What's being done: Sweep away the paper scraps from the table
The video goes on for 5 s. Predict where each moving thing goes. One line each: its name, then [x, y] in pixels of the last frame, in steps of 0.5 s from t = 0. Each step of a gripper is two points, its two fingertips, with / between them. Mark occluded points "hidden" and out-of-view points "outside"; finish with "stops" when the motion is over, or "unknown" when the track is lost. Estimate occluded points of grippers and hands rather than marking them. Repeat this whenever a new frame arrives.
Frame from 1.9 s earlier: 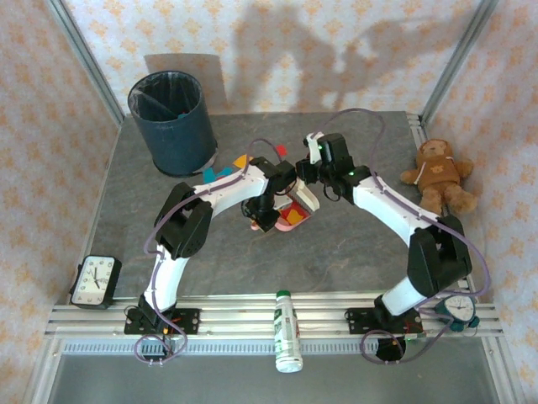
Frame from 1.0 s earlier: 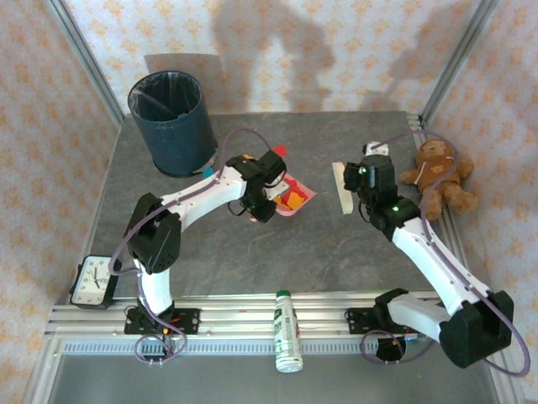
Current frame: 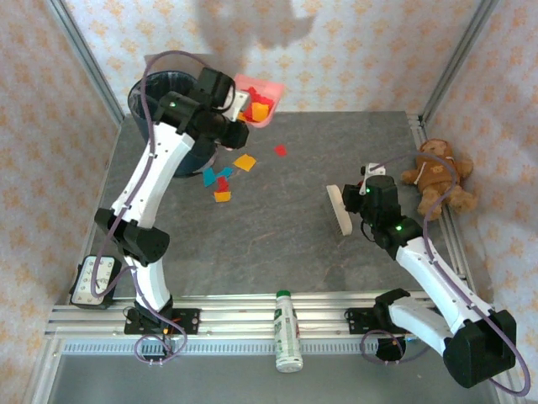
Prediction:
pink dustpan: [253, 103] [225, 89] [198, 76] [187, 69] [183, 67] [178, 63] [174, 61] [172, 61] [170, 64] [171, 76] [171, 88]
cream hand brush: [342, 209] [339, 209] [336, 210] [335, 210] [334, 210] [334, 210] [333, 210] [331, 210] [317, 199] [282, 186] [249, 181]
orange paper scrap: [260, 111] [230, 96] [200, 82] [185, 71] [180, 69] [175, 66] hidden hidden hidden hidden hidden
orange paper scrap: [241, 116] [214, 101] [186, 86] hidden hidden [169, 115] hidden hidden hidden hidden hidden
red paper scrap: [265, 103] [232, 88] [200, 72] [184, 71] [179, 73] [176, 69] hidden hidden hidden hidden hidden
red paper scrap: [252, 93] [222, 84] [192, 75] [178, 75] [173, 74] hidden hidden hidden hidden hidden hidden
robot's left gripper: [236, 137]/[242, 139] [211, 120]/[217, 120] [198, 106]/[202, 102] [197, 100]/[200, 95] [197, 96]/[199, 90] [197, 87]/[197, 81] [196, 82]/[194, 76] [192, 75]/[188, 69] [190, 83]/[189, 77] [184, 114]/[188, 110] [179, 136]/[185, 135]
robot's right gripper: [349, 187]/[355, 187] [345, 188]/[352, 189] [342, 187]/[348, 187] [341, 187]/[347, 188] [341, 186]/[347, 187] [340, 186]/[347, 187] [339, 187]/[346, 188] [339, 186]/[345, 187] [337, 181]/[342, 183] [298, 157]/[303, 159] [249, 146]/[253, 148]

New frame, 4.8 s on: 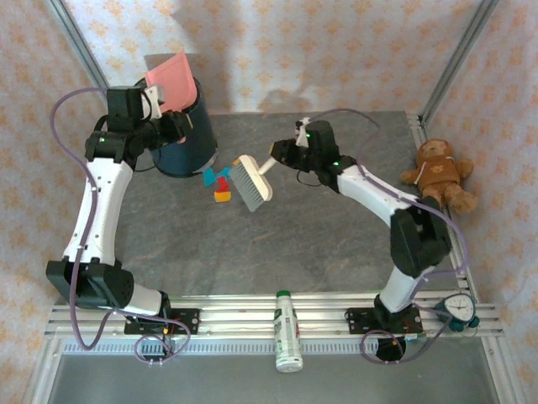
pink dustpan: [172, 87] [169, 91] [165, 96] [165, 96] [165, 96] [165, 96] [165, 96] [165, 96] [169, 97] [185, 120] [214, 168]
cream hand brush: [254, 180] [241, 182] [229, 183] [240, 174] [255, 162] [270, 150] [282, 150] [294, 157] [307, 173] [315, 182] [321, 180]
large orange paper scrap: [245, 162] [245, 162] [245, 162] [254, 160] [267, 157] [279, 155] hidden hidden hidden hidden [312, 190]
blue paper scrap: [208, 176] [208, 176] [208, 176] [223, 175] [242, 174] [261, 173] [265, 173] [267, 174] [278, 190] [289, 205] [291, 206]
blue paper scrap: [224, 173] hidden hidden hidden hidden [282, 169] [282, 169] [284, 172] [297, 190] [307, 205] [308, 206]
red paper scrap: [222, 183] hidden hidden hidden hidden [278, 178] [278, 178] [280, 180] [291, 197] [301, 213] [303, 215]
orange paper scrap: [223, 196] hidden hidden hidden hidden [277, 192] [277, 192] [278, 193] [279, 205] [281, 220] [281, 221]
robot's left gripper: [182, 125]/[187, 123] [176, 137]/[182, 135] [174, 135]/[180, 133] [174, 135]/[180, 133] [174, 135]/[180, 133] [174, 135]/[180, 133] [174, 135]/[180, 133] [174, 135]/[180, 133] [174, 135]/[180, 133] [183, 142]/[189, 140] [202, 198]/[208, 199]
robot's right gripper: [272, 150]/[276, 152] [239, 147]/[243, 150] [241, 156]/[245, 159] [269, 153]/[274, 156] [299, 154]/[304, 158] [297, 140]/[301, 143] [300, 133]/[303, 137] [312, 143]/[314, 148] [326, 156]/[329, 161] [340, 173]/[343, 178] [337, 158]/[342, 163]

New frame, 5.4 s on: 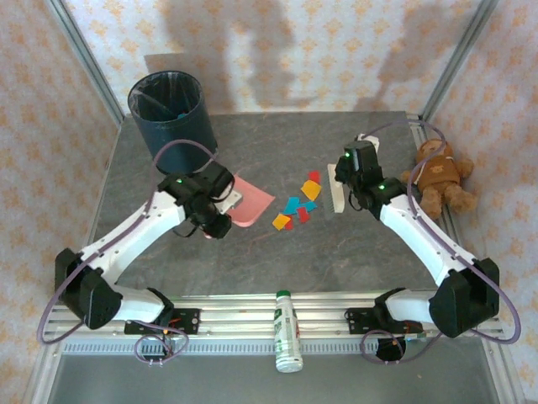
pink dustpan: [243, 203] [253, 228] [255, 239] [258, 240] [269, 234] [274, 230] [273, 226] stops
cream hand brush: [339, 186] [347, 199] [338, 203] [324, 204] [309, 207] [305, 210] [316, 204] [335, 183] [331, 177] [319, 182] [307, 187]
large orange paper scrap: [311, 189] [311, 189] [311, 189] [308, 190] [305, 189] hidden [305, 189] [305, 189] [303, 192] [300, 197] [296, 202]
red paper scrap: [314, 177] [314, 177] [314, 177] [314, 177] hidden hidden hidden [314, 177] [310, 180] [302, 185] [294, 190]
blue paper scrap: [308, 206] [308, 206] [308, 206] [306, 208] [297, 213] [283, 215] [280, 213] stops
red paper scrap: [303, 215] [303, 215] [303, 215] [300, 215] [288, 216] [274, 214] hidden hidden hidden hidden hidden
robot's left gripper: [217, 227]/[222, 231] [226, 243]/[230, 248] [228, 250]/[232, 255] [231, 252]/[235, 257] [241, 246]/[245, 250] [247, 241]/[250, 245] [245, 238]/[249, 243] stops
robot's right gripper: [345, 162]/[352, 164] [352, 171]/[359, 172] [339, 171]/[346, 171] [315, 175]/[322, 174] [302, 181]/[308, 179] [297, 183]/[303, 181] [317, 176]/[323, 175] [346, 155]/[353, 156] [331, 149]/[337, 149] [316, 152]/[323, 150] [300, 164]/[306, 162]

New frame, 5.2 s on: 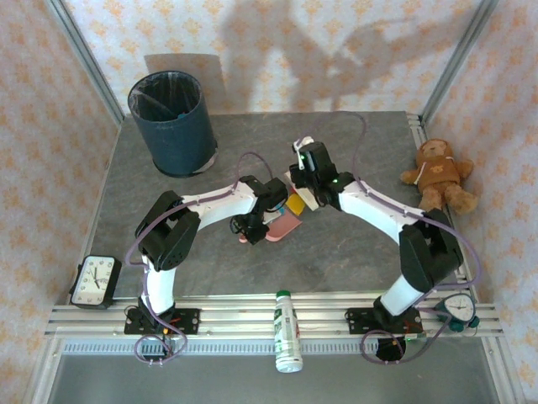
pink dustpan: [274, 222] [274, 221] [275, 220] [275, 220] [276, 220] [276, 220] [276, 221] [276, 217] [275, 196] [259, 153] [237, 112]
cream hand brush: [302, 189] [301, 195] [300, 200] [301, 199] [302, 197] [300, 199] [299, 202] [315, 200] [339, 195] [340, 201] [340, 202]
large orange paper scrap: [295, 204] [287, 213] [281, 221] [281, 222] [282, 222] [281, 223] [280, 224] [280, 220] [280, 197] [265, 156] [244, 116]
red paper scrap: [291, 192] [286, 200] [283, 207] [283, 207] [284, 208] [282, 208] [281, 209] [281, 205] [278, 183] [260, 139] [238, 98]
blue paper scrap: [280, 210] hidden hidden hidden hidden hidden hidden hidden [274, 193] [258, 151] [237, 111]
robot's left gripper: [247, 235]/[251, 240] [248, 234]/[253, 238] [248, 233]/[252, 237] [248, 232]/[253, 236] [249, 233]/[253, 237] [249, 235]/[254, 239] [250, 236]/[254, 240] [250, 234]/[254, 238] [250, 218]/[255, 221] [241, 182]/[247, 185] [223, 143]/[230, 145]
robot's right gripper: [296, 168]/[301, 166] [289, 175]/[295, 173] [302, 173]/[308, 172] [317, 171]/[323, 170] [302, 171]/[308, 170] [292, 175]/[298, 174] [293, 176]/[299, 175] [315, 175]/[322, 175] [341, 172]/[348, 172] [342, 180]/[349, 180] [342, 181]/[349, 182]

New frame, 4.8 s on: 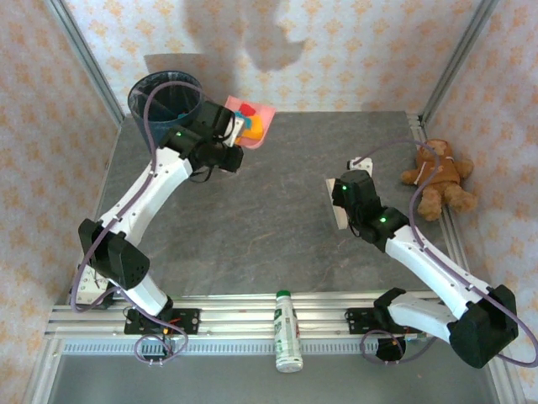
pink dustpan: [246, 125] [222, 94] [201, 81] [194, 75] [190, 71] [183, 69] [180, 64] [177, 63] stops
large orange paper scrap: [253, 127] [230, 99] [209, 84] [198, 79] [191, 73] [182, 74] [179, 70] [177, 69] hidden hidden hidden
red paper scrap: [247, 109] [224, 80] [198, 69] [185, 71] [182, 68] hidden hidden hidden hidden hidden hidden
blue paper scrap: [238, 116] [215, 88] hidden hidden [181, 81] hidden hidden hidden hidden hidden hidden
blue paper scrap: [245, 122] [224, 93] [203, 81] [191, 77] [184, 75] [175, 75] [173, 70] [171, 68] hidden hidden hidden
red paper scrap: hidden hidden [197, 93] [187, 86] hidden hidden hidden hidden hidden hidden hidden
orange paper scrap: [238, 139] [218, 109] hidden hidden hidden hidden hidden hidden hidden hidden hidden
robot's left gripper: [230, 157]/[236, 159] [215, 130]/[221, 130] [203, 118]/[208, 117] [199, 112]/[203, 109] [200, 104]/[204, 99] [198, 96]/[199, 91] [198, 90]/[198, 84] [197, 87]/[196, 81] [197, 83]/[194, 77] [194, 76]/[190, 71] [194, 82]/[191, 76]

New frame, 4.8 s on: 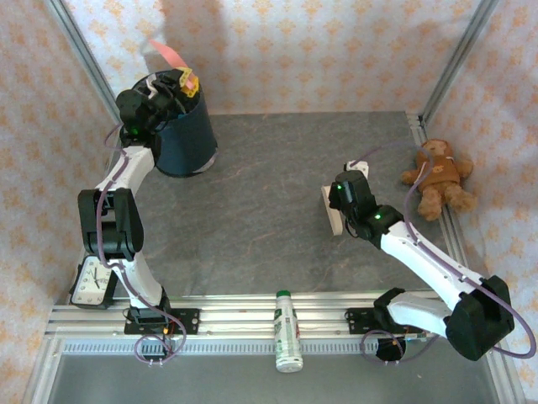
pink dustpan: [173, 61] [174, 70] [184, 83] [215, 105] [250, 140] [271, 168] [282, 187] [283, 191] stops
cream hand brush: [335, 208] [335, 208] [334, 208] [337, 206] [340, 207] [342, 209] [343, 210] [343, 210] [344, 210] [346, 210] [349, 207]
robot's left gripper: [194, 76]/[190, 70] [192, 88]/[191, 83] [197, 117]/[201, 112] [207, 140]/[214, 140] [228, 163]/[234, 165] [251, 192]/[256, 195] [260, 205]/[265, 208] [261, 210]/[265, 213] [260, 208]/[266, 213] [255, 207]/[266, 216] [242, 190]/[255, 199]
robot's right gripper: [338, 186]/[345, 187] [338, 186]/[344, 187] [338, 186]/[344, 187] [342, 183]/[349, 185] [348, 186]/[355, 187] [351, 185]/[357, 187] [352, 187]/[359, 188] [352, 187]/[359, 189] [352, 187]/[359, 189] [353, 187]/[360, 189] [353, 183]/[360, 184]

